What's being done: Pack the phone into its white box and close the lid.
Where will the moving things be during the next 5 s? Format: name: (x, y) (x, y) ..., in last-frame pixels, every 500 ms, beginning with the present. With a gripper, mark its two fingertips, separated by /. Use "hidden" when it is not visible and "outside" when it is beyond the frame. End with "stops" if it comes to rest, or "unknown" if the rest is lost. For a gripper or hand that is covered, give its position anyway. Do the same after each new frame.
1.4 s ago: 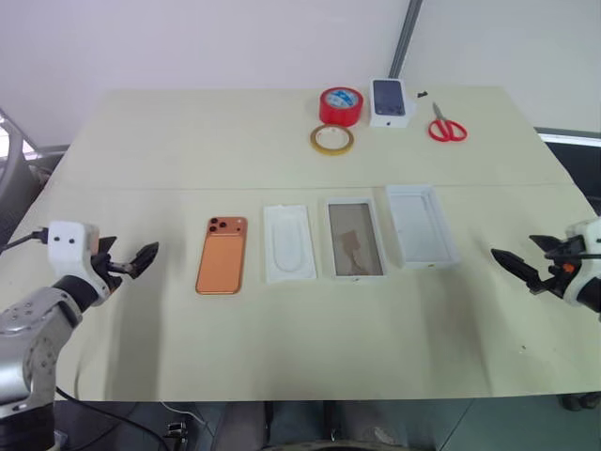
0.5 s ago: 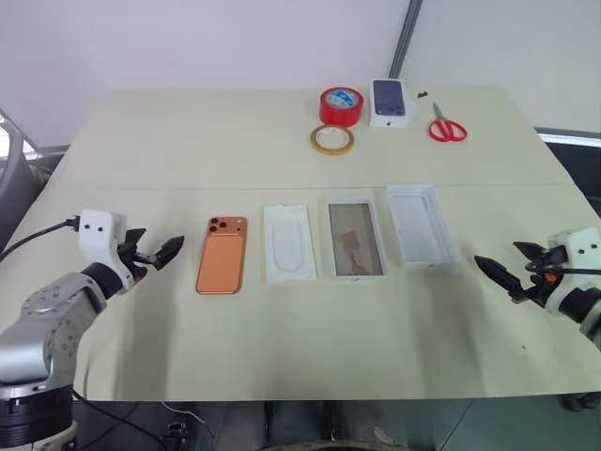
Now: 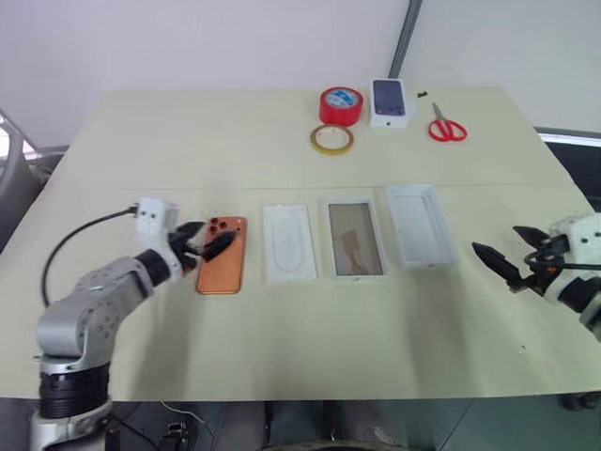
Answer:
white moulded insert tray: (289, 243) (292, 243) (295, 242) (300, 241) (291, 224) (287, 222) (276, 210) (288, 212) (309, 235) stops
white box base: (355, 240) (357, 240) (360, 240) (362, 240) (362, 240) (370, 242) (332, 242) (315, 241) stops
white box lid with orange phone picture: (422, 226) (424, 227) (427, 227) (430, 227) (430, 227) (438, 227) (440, 227) (440, 226) (440, 226) (439, 226) (435, 224)
left gripper: (236, 232)/(206, 223) (265, 234)/(239, 231) (294, 235)/(273, 239) (295, 239)/(291, 242) (279, 226)/(276, 228) (273, 224)/(270, 226) (260, 211)/(258, 214) (271, 212)/(269, 220) (294, 230)/(295, 241) (305, 219)/(299, 228) (256, 232)/(239, 222)
right gripper: (471, 243)/(513, 227) (426, 266)/(458, 240) (380, 289)/(404, 252) (356, 298)/(377, 256) (353, 295)/(367, 254) (365, 284)/(369, 276) (331, 286)/(334, 276) (331, 283)/(332, 252) (349, 275)/(357, 244) (352, 255)/(359, 238) (321, 227)/(324, 222)

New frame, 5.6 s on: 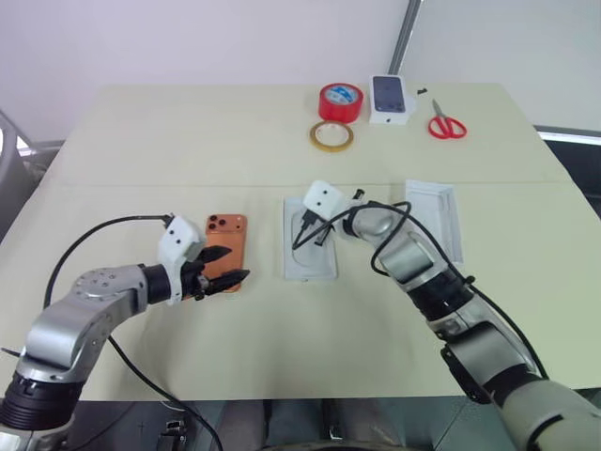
orange phone: (223, 252) (222, 252) (221, 252) (222, 251) (224, 251) (228, 250) (228, 247) (226, 247) (225, 249) (227, 237) (304, 221)
left gripper: (250, 272)/(232, 249) (250, 264)/(230, 246) (228, 245)/(210, 238) (214, 239)/(209, 246) (228, 246)/(217, 252) (239, 251)/(221, 257) (246, 253)/(224, 257) (235, 250)/(225, 256) (227, 252)/(224, 256) (225, 238)/(221, 242) (302, 222)/(299, 226)
right gripper: (303, 223)/(305, 219) (299, 232)/(301, 229) (295, 257)/(297, 253) (255, 250)/(257, 246) (248, 263)/(249, 258) (247, 261)/(248, 256) (245, 261)/(246, 256) (244, 262)/(245, 257) (244, 263)/(245, 258) (265, 248)/(266, 243) (343, 241)/(345, 238)

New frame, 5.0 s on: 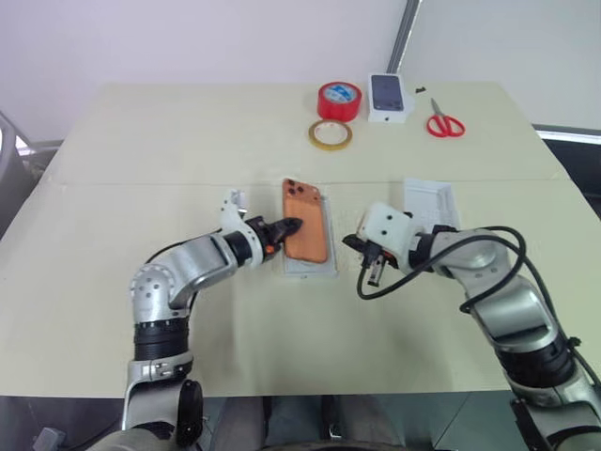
orange phone: (304, 221) (309, 230) (313, 232) (311, 235) (311, 235) (315, 235) (389, 266) (409, 283) (405, 284) stops
white box base: (309, 237) (312, 237) (312, 237) (312, 237) (312, 237) (315, 237) (390, 269) (409, 286) stops
white box lid with orange phone picture: (432, 221) (437, 222) (437, 222) (437, 222) (437, 222) (439, 222) (444, 224) (448, 225) (443, 223) stops
left gripper: (302, 222)/(299, 226) (308, 230)/(304, 235) (318, 226)/(308, 235) (302, 211)/(296, 219) (269, 231)/(267, 235) (290, 230)/(287, 234) (358, 265)/(355, 268) (365, 269)/(362, 272) (334, 248)/(331, 251) (313, 259)/(310, 262) (312, 265)/(309, 267)
right gripper: (343, 241)/(345, 238) (357, 241)/(359, 238) (359, 241)/(361, 238) (358, 239)/(360, 236) (362, 231)/(363, 227) (335, 246)/(337, 242) (407, 270)/(408, 266) (430, 273)/(437, 265) (431, 236)/(452, 220) (420, 219)/(428, 212) (403, 219)/(418, 213)

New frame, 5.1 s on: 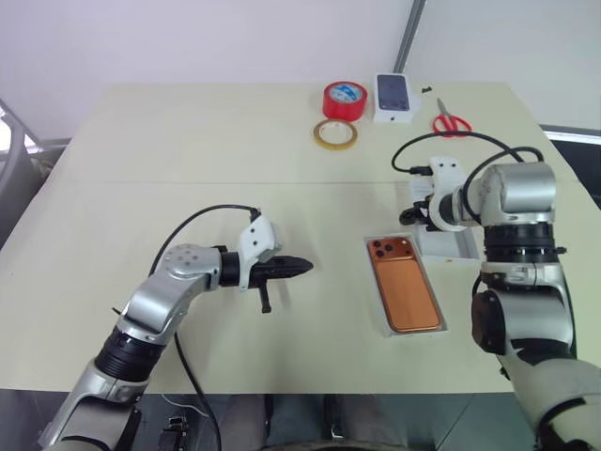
white box lid with orange phone picture: (443, 220) (439, 212) (369, 201) (340, 245) (373, 255) (383, 259) (393, 262) (411, 275) (425, 285) (418, 281) (418, 283)
left gripper: (313, 265)/(310, 268) (310, 264)/(307, 267) (290, 218)/(287, 222) (318, 224)/(315, 228) (365, 256)/(362, 258) (365, 255)/(362, 258) (364, 255)/(361, 258) (375, 270)/(372, 272) (385, 282)/(382, 284) (380, 273)/(377, 276) (382, 273)/(379, 275)
right gripper: (400, 219)/(417, 213) (408, 209)/(413, 206) (356, 198)/(360, 197) (328, 230)/(334, 232) (390, 220)/(396, 224) (404, 236)/(408, 236) (418, 251)/(421, 249) (433, 266)/(435, 262) (443, 272)/(445, 268) (440, 272)/(442, 269) (440, 275)/(442, 272)

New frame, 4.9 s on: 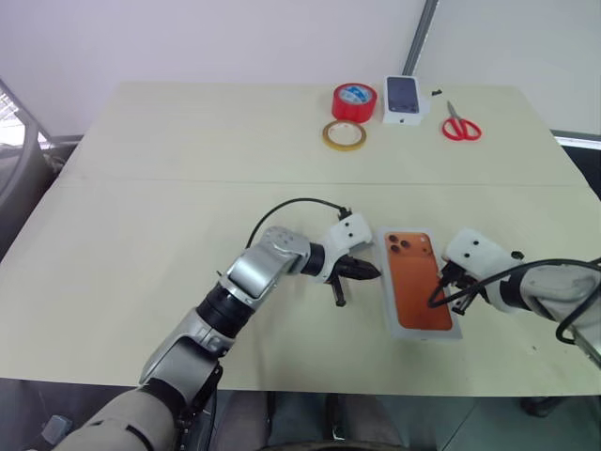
left gripper: (381, 273)/(378, 275) (383, 273)/(380, 276) (384, 274)/(382, 277) (382, 275)/(379, 277) (381, 277)/(378, 279) (376, 272)/(374, 274) (368, 264)/(365, 267) (395, 244)/(392, 247) (376, 245)/(374, 248) (363, 265)/(360, 267) (380, 290)/(378, 291)
right gripper: (439, 275)/(441, 272) (440, 275)/(442, 272) (440, 270)/(442, 266) (438, 272)/(440, 268) (436, 275)/(438, 271) (446, 271)/(447, 268) (462, 265)/(464, 262) (436, 283)/(439, 279) (438, 277)/(440, 274) (447, 282)/(449, 278) (445, 296)/(447, 292)

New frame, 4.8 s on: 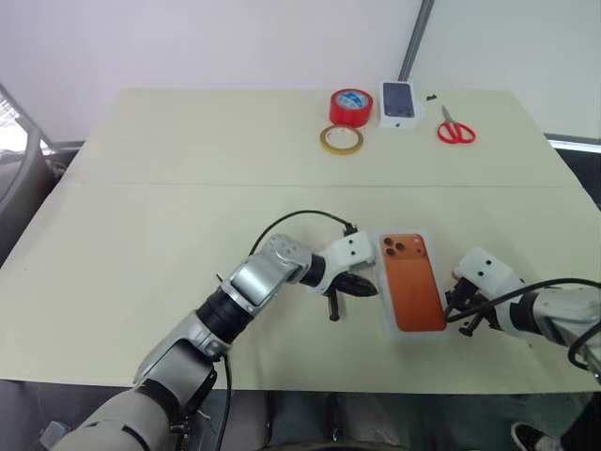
left gripper: (378, 292)/(376, 294) (383, 286)/(380, 288) (380, 286)/(378, 288) (381, 284)/(378, 286) (384, 279)/(381, 281) (384, 280)/(382, 283) (383, 286)/(381, 288) (382, 292)/(380, 294) (386, 291)/(383, 293) (388, 287)/(385, 289) (391, 284)/(388, 286)

